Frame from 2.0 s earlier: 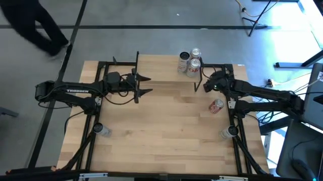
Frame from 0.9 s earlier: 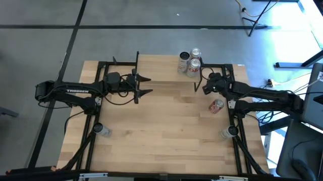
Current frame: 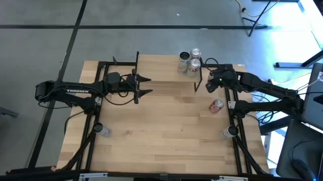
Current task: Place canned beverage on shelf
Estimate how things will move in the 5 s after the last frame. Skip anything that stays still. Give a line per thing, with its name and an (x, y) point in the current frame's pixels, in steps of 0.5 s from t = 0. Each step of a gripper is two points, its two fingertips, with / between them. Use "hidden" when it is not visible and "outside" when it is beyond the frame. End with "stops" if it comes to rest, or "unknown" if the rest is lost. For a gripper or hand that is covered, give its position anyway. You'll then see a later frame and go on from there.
silver can with black lid: hidden (205, 88) (194, 85) (182, 74) (183, 70) stops
robot's left gripper: (152, 80)/(153, 90) (152, 80)/(153, 90) (152, 80)/(153, 89) (152, 80)/(153, 89) (152, 80)/(153, 89) (152, 80)/(153, 89) (152, 80)/(153, 89) (152, 80)/(153, 89) (152, 82)/(153, 91) (133, 73)/(139, 80) (110, 76)/(119, 79)
robot's right gripper: (210, 80)/(216, 77) (204, 89)/(209, 85) (190, 87)/(195, 81) (179, 75)/(185, 70) (180, 71)/(185, 66) (179, 69)/(185, 64) (179, 69)/(186, 63) (178, 68)/(187, 60) (190, 74)/(198, 63) (183, 97)/(188, 85) (182, 101)/(186, 89)

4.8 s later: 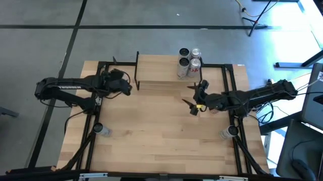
robot's left gripper: (119, 75)/(126, 80) (107, 75)/(115, 78) (105, 77)/(113, 80) (105, 79)/(112, 82) (108, 78)/(116, 82) (112, 79)/(119, 84) (108, 74)/(117, 81) (108, 74)/(118, 81) (108, 79)/(118, 84) (111, 83)/(117, 87) (112, 83)/(118, 87)
robot's right gripper: (182, 98)/(187, 87) (182, 104)/(185, 92) (182, 107)/(184, 95) stops

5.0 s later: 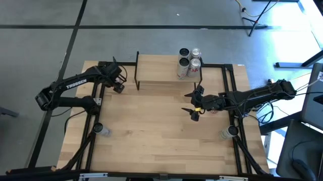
red soda can: hidden hidden hidden hidden hidden (143, 96) (159, 79) (164, 66) (168, 64) stops
robot's left gripper: (112, 83)/(118, 87) (111, 80)/(119, 85) (113, 81)/(121, 86) (116, 84)/(121, 89) (126, 93)/(131, 100) (139, 90)/(143, 98) (155, 71)/(159, 79) (160, 61)/(165, 69) (164, 60)/(168, 67) (166, 60)/(170, 67) (167, 59)/(171, 67)

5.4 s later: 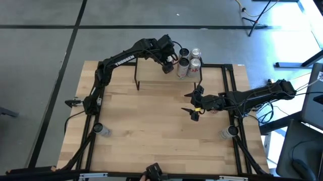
robot's left gripper: (166, 57)/(171, 66) (167, 59)/(171, 67) (166, 56)/(171, 65) (164, 52)/(169, 61) (157, 61)/(162, 72) (158, 89)/(161, 101) (162, 106)/(161, 118) stops
robot's right gripper: (182, 108)/(185, 96) (182, 108)/(185, 96) (182, 108)/(185, 96) (182, 108)/(184, 96) (181, 108)/(184, 97) (181, 111)/(183, 99) (184, 109)/(187, 98) (211, 98)/(219, 90) (214, 106)/(222, 99) (213, 109)/(221, 102) (212, 110)/(219, 104)

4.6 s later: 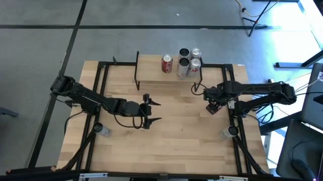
red soda can: (216, 106) (210, 106) (201, 108) (188, 112) (180, 115) stops
robot's left gripper: (162, 105)/(162, 117) (162, 105)/(162, 117) (162, 105)/(162, 117) (162, 105)/(162, 117) (161, 106)/(162, 117) (161, 106)/(162, 117) (164, 107)/(165, 118) (178, 107)/(182, 117) (181, 105)/(187, 114) (182, 106)/(187, 115) (182, 108)/(187, 117)
robot's right gripper: (213, 109)/(221, 102) (212, 110)/(218, 104) (200, 112)/(205, 106) (187, 117)/(191, 109) (181, 118)/(185, 109) (183, 117)/(187, 105) (190, 113)/(194, 100) (192, 100)/(199, 88) (192, 101)/(200, 90) stops

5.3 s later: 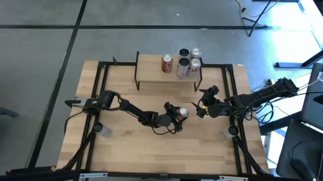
red soda can: (182, 114) (179, 108) (176, 102) (173, 87) (171, 75) (170, 72) (170, 72) stops
robot's left gripper: (182, 108)/(187, 117) (183, 111)/(187, 119) (181, 104)/(184, 114) (172, 81)/(176, 89) (171, 69)/(175, 76) (169, 65)/(173, 72) (169, 66)/(174, 74) (169, 65)/(174, 74) (167, 63)/(173, 72) (166, 57)/(173, 68) (156, 81)/(161, 93)

